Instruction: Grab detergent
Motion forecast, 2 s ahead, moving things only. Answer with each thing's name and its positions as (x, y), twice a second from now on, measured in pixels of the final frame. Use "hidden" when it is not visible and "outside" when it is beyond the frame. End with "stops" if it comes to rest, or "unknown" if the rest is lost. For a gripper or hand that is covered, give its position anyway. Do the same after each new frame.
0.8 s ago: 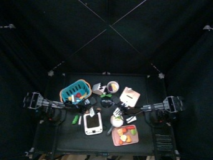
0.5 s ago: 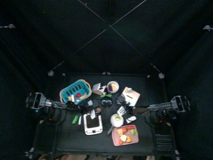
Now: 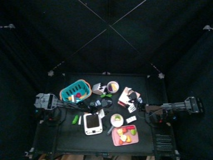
robot's left gripper: (108, 110) (113, 107) (109, 104) (102, 107) (97, 113)
robot's right gripper: (128, 104) (131, 98) (132, 94) (132, 91) (132, 90)

